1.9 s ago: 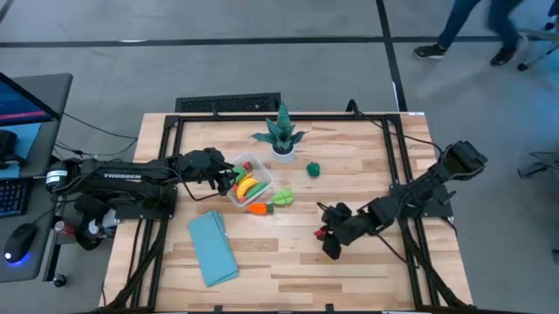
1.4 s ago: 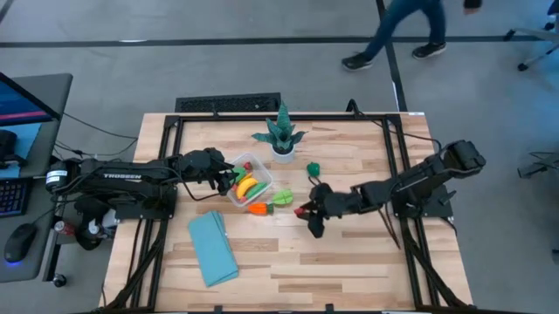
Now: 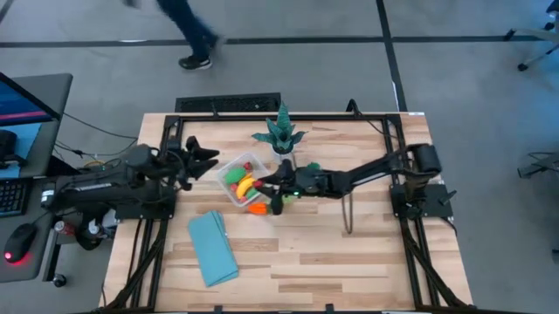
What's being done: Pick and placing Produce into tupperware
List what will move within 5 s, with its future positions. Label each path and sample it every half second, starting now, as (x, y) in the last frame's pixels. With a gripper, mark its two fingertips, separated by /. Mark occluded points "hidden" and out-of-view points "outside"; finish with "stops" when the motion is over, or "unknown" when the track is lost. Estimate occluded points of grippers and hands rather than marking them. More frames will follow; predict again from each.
red toy strawberry: (258, 184) (245, 187) (248, 182) (252, 184) hidden (252, 184) stops
robot's left gripper: (219, 152)/(218, 160) (208, 152)/(206, 159) (209, 152)/(208, 160) (209, 152)/(208, 159) (212, 157)/(212, 165) (217, 167)/(217, 174) (224, 175)/(224, 183) (223, 171)/(224, 179) (224, 172)/(226, 179) (228, 174)/(230, 181) (228, 174)/(230, 181)
robot's right gripper: (256, 187)/(258, 181) (243, 190)/(246, 183) (247, 185)/(250, 179) (246, 184)/(251, 175) (243, 195)/(246, 185) (272, 194)/(274, 183) (301, 193)/(305, 183) (328, 187)/(335, 181) (325, 185)/(335, 182) (311, 174)/(322, 171) (312, 164)/(323, 162)

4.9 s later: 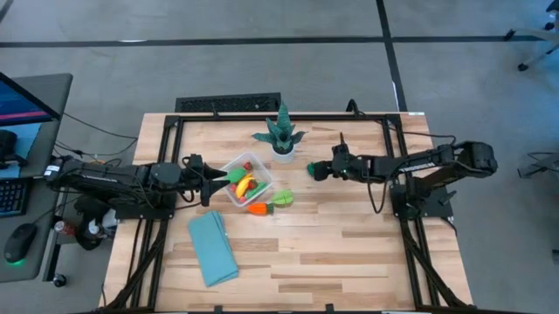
robot's right gripper: (312, 165)/(323, 163) (313, 162)/(324, 160) (311, 161)/(322, 158) (310, 159)/(324, 158) (309, 160)/(324, 155) (305, 167)/(320, 158) (299, 170)/(315, 160) (300, 175)/(316, 165) (302, 177)/(315, 168) (304, 179)/(316, 171) (304, 181)/(316, 173)

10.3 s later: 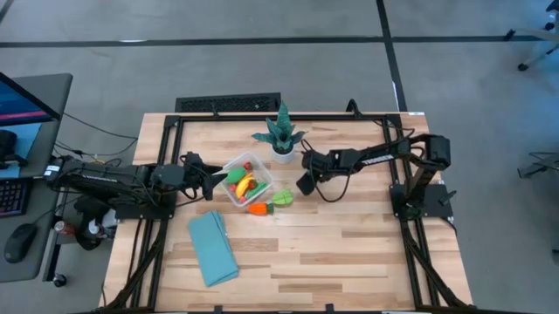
dark green toy pepper: hidden (307, 181) (306, 186) (296, 194) (279, 199) (266, 194) (256, 186) (248, 180) (248, 188) stops
robot's left gripper: (224, 168)/(228, 174) (224, 168)/(228, 174) (224, 168)/(228, 174) (224, 168)/(228, 174) (224, 168)/(228, 174) (225, 167)/(229, 172) (218, 162)/(221, 168) (214, 161)/(216, 167) (213, 161)/(216, 166) (214, 164)/(216, 170) (216, 174)/(218, 180)
robot's right gripper: (303, 183)/(310, 177) (301, 187)/(308, 180) (300, 191)/(305, 182) (288, 202)/(291, 193) (271, 205)/(273, 196) (253, 204)/(255, 195) (240, 192)/(244, 184) (243, 183)/(247, 175) (242, 184)/(248, 174) (235, 200)/(237, 190) (262, 204)/(264, 193)

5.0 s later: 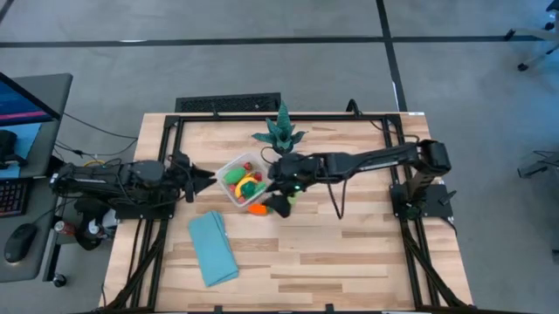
robot's left gripper: (216, 174)/(218, 180) (222, 185)/(223, 192) (225, 191)/(226, 198) (224, 189)/(226, 196) stops
robot's right gripper: (262, 204)/(264, 193) (295, 208)/(296, 194) (289, 202)/(289, 188) (285, 204)/(285, 190) (284, 205)/(284, 191) (284, 202)/(283, 189) (285, 205)/(283, 192) (286, 204)/(285, 190) (285, 208)/(284, 195) stops

